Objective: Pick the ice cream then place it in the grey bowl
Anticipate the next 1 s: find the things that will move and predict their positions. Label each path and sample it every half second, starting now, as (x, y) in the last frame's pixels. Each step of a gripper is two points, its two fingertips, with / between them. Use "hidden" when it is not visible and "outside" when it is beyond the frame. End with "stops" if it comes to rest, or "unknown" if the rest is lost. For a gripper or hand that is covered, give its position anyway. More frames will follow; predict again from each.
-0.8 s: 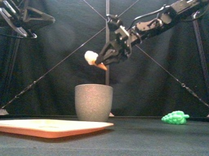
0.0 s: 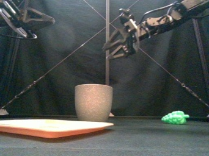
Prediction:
right gripper: (103, 49)/(107, 58) (150, 5)/(142, 22) (158, 15)/(158, 17)

